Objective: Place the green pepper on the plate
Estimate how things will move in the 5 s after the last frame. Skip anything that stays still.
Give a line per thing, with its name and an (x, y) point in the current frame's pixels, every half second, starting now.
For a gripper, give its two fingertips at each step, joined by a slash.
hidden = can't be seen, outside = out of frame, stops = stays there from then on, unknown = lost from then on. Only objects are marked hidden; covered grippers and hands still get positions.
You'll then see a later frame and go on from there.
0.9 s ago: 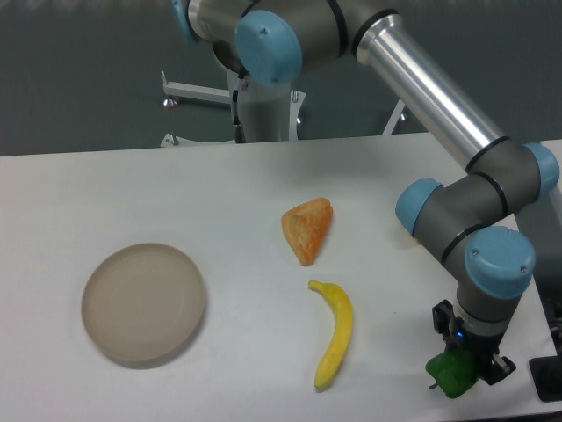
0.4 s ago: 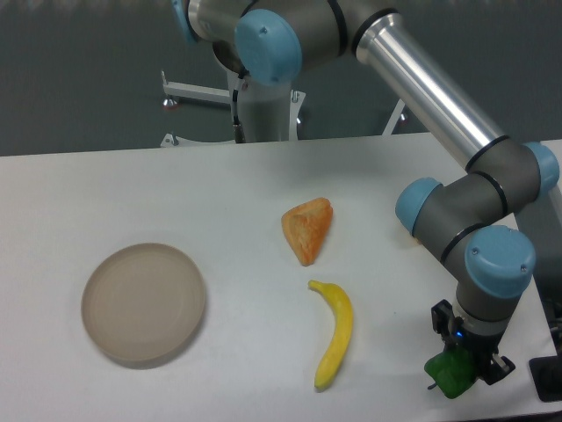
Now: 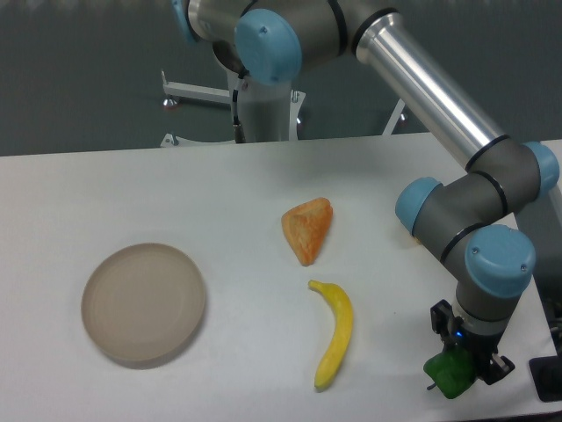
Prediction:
green pepper: (457, 369) (452, 369) (425, 363) (342, 347) (244, 315) (170, 304) (142, 297) (141, 300) stops
gripper: (470, 374)/(453, 357) (467, 375)/(450, 358) (439, 365)/(422, 349) (359, 352)/(342, 337) (261, 313)/(246, 299) (182, 302)/(169, 289) (152, 297)/(142, 282) (151, 299)/(141, 284) stops

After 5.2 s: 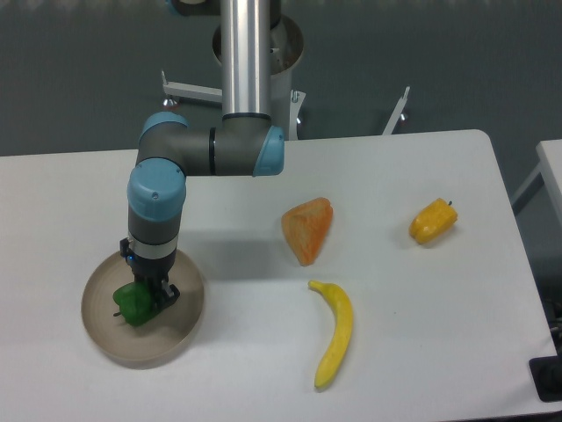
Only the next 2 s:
gripper: (153, 303)/(142, 287) (159, 308)/(137, 276) (185, 306)/(157, 271) (263, 289)/(233, 253) (343, 280)/(312, 245)

